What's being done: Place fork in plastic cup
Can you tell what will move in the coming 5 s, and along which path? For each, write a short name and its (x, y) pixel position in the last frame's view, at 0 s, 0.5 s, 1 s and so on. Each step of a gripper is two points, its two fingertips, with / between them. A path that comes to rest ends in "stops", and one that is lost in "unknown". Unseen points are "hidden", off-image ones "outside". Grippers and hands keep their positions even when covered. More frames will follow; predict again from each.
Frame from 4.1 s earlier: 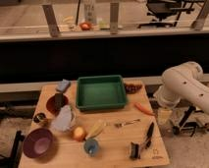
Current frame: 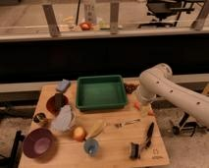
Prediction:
robot's right gripper: (144, 114)/(134, 94) (143, 114)/(134, 94) (143, 114)/(134, 94) (143, 114)/(134, 95) (142, 114)/(133, 95) (140, 115)/(133, 96) (140, 115)/(133, 96) (141, 117)/(133, 98) (141, 122)/(131, 104) (138, 125)/(127, 107) (135, 128)/(124, 110)

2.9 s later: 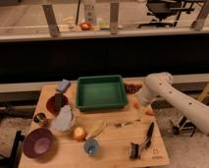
metal fork: (126, 124) (126, 124) (126, 124) (126, 124) (126, 124) (126, 124) (126, 124) (128, 125) (128, 122) (128, 120) (128, 117)
robot's right gripper: (140, 115)/(133, 96) (141, 117)/(133, 98) (141, 121)/(132, 102) (139, 125)/(128, 107) (135, 127)/(124, 109) (134, 129)/(123, 111) (130, 127)/(124, 115) (128, 122)/(127, 120) (128, 122)/(127, 121) (129, 119)/(128, 118) (130, 113)/(129, 112)

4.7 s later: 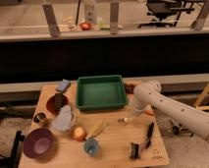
metal fork: (128, 119) (127, 115) (126, 112) (124, 109) (119, 112) stops
robot's right gripper: (129, 116)/(129, 115) (129, 112)/(129, 111) (129, 114)/(123, 105) (127, 112)/(120, 103) (125, 109)/(119, 100) (125, 109)/(114, 94) (126, 114)/(114, 97) (126, 119)/(113, 102) (124, 123)/(112, 106) (123, 126)/(111, 110) (123, 126)/(112, 110)

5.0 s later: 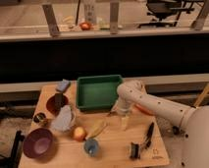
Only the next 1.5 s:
metal fork: (118, 112) (120, 113) (122, 115) (123, 116)
robot's right gripper: (123, 126)/(112, 110) (120, 121)/(115, 113) (119, 117)/(118, 116) (119, 114)/(119, 113)

